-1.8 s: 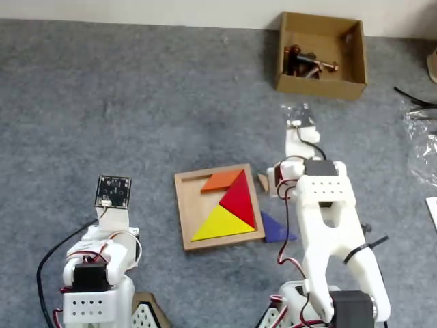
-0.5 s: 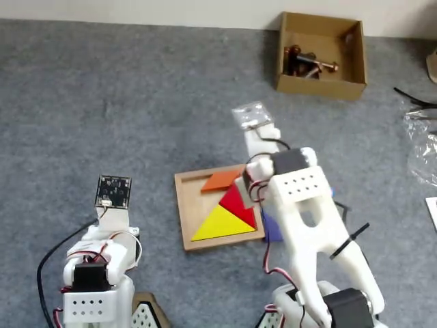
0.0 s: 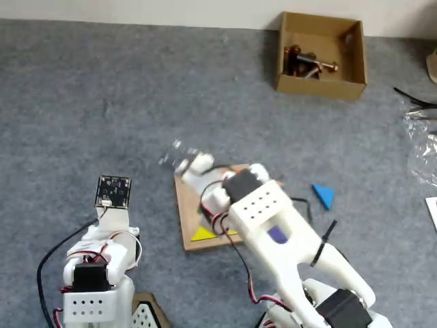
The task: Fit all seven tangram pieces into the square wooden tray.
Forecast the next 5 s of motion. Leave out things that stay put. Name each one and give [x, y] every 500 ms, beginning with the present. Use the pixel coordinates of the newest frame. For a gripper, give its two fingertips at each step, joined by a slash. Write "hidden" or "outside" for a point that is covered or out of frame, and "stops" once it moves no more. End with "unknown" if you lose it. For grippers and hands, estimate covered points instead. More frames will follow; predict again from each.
green square piece: [211, 211] [206, 221] [200, 207] [200, 196] [205, 194] [204, 201] [204, 200] hidden hidden [216, 196] [204, 192]
right gripper: [204, 219]/[218, 203] [202, 232]/[210, 211] [195, 217]/[206, 198] [193, 204]/[207, 187] [198, 203]/[212, 186] [197, 210]/[211, 193] [197, 209]/[211, 192] [212, 208]/[228, 192] [216, 207]/[232, 192] [208, 204]/[224, 188] [197, 205]/[211, 188]

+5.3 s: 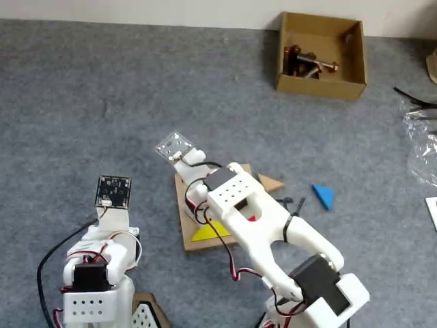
square wooden tray: [219, 207] [219, 207] [219, 207] [221, 208] [228, 213] [232, 216] [236, 218] [240, 221] stops
large yellow triangle: [222, 225] [222, 225] [222, 225] [223, 227] [229, 232] [233, 235] [236, 237] [240, 241] stops
large red triangle: [239, 201] [239, 201] [239, 201] [241, 203] [249, 208] [253, 212] [257, 215] [261, 219] stops
small tan triangle: [269, 183] [269, 183] [269, 183] [269, 183] [271, 182] [276, 184] [280, 185] [283, 186] [284, 186] hidden hidden
right gripper: [195, 212]/[210, 195] [194, 212]/[208, 195] [196, 218]/[210, 201] [198, 219]/[212, 202] [204, 221]/[219, 204] [208, 222]/[223, 205] [211, 224]/[226, 207] [214, 227]/[229, 209] [214, 228]/[231, 209] [220, 213]/[238, 197] [228, 204]/[245, 192]

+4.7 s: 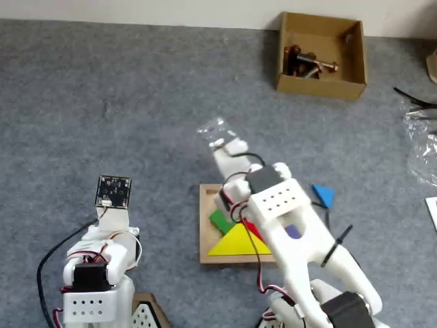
right gripper: [224, 204]/[242, 189] [231, 204]/[247, 193] [236, 208]/[246, 202] [232, 217]/[240, 212] [227, 220]/[234, 215] [223, 216]/[229, 211] [219, 218]/[224, 213] [214, 224]/[219, 219] [211, 228]/[216, 222] [210, 226]/[215, 221] [201, 209]/[206, 204]

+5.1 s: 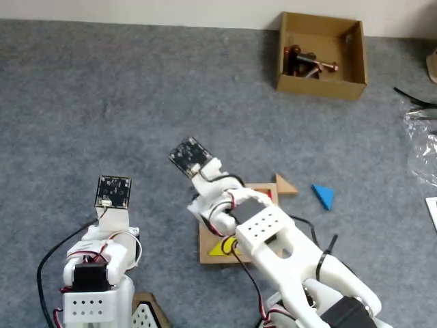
right gripper: [199, 205]/[203, 200] [207, 213]/[212, 207] [215, 221]/[220, 215] [210, 230]/[215, 225] [211, 231]/[216, 226] [221, 219]/[226, 214] [225, 211]/[231, 207] [227, 214]/[232, 209] [222, 222]/[227, 217] [219, 223]/[224, 217] [226, 209]/[231, 204]

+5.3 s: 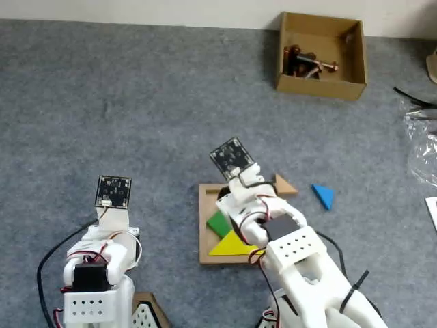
right gripper: [229, 200]/[235, 196] [235, 201]/[241, 198] [241, 203]/[247, 199] [246, 203]/[252, 199] [252, 199]/[258, 196] [257, 195]/[264, 192] [266, 188]/[274, 186] [291, 173]/[303, 172] [301, 174]/[321, 176] [302, 180]/[327, 182] [301, 179]/[328, 181]

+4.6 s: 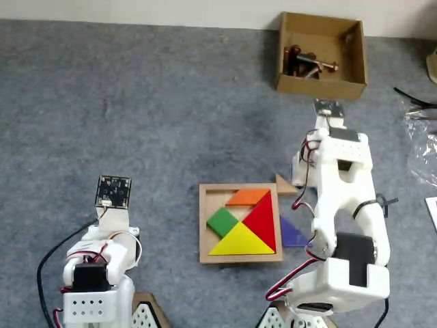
small blue triangle: hidden [324, 195] [324, 195] [325, 195] [327, 197] [328, 198] [329, 199] [331, 200] [332, 200] hidden hidden
right gripper: [302, 181]/[328, 183] [301, 179]/[328, 181] [306, 185]/[332, 186] [311, 190]/[336, 192] [316, 195]/[339, 195] [317, 202]/[339, 195] [319, 205]/[338, 194] [321, 206]/[339, 192] [322, 206]/[338, 191] [318, 212]/[334, 196] [315, 217]/[330, 202]

